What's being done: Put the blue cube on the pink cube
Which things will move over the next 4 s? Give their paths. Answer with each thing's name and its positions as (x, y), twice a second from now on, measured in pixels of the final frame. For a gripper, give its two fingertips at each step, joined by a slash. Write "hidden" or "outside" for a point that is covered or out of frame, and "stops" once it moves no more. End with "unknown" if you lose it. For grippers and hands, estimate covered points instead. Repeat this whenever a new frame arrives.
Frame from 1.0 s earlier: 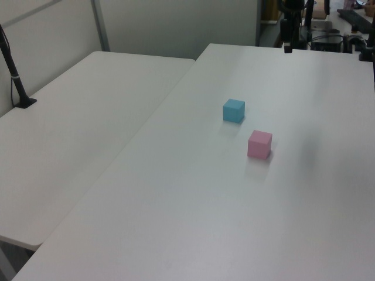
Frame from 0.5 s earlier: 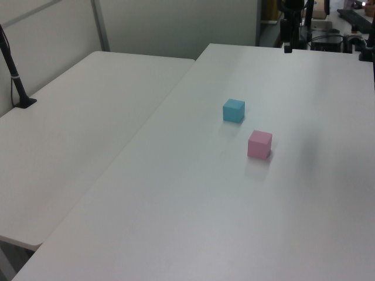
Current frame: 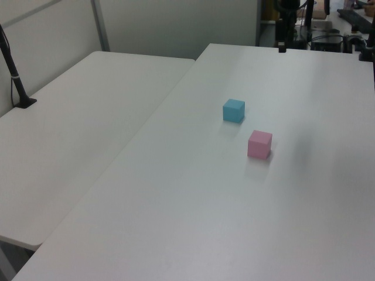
blue cube: (234, 111) (234, 111) (234, 111) (234, 109) (241, 99) (257, 104) (261, 121) (262, 126) (263, 126)
gripper: (290, 41)/(282, 53) (252, 72)/(244, 84) (241, 97)/(233, 110) (234, 103)/(229, 112) (242, 87)/(237, 95) (257, 99)/(253, 107) (259, 115)/(255, 125) (262, 115)/(251, 133) (276, 79)/(264, 95)

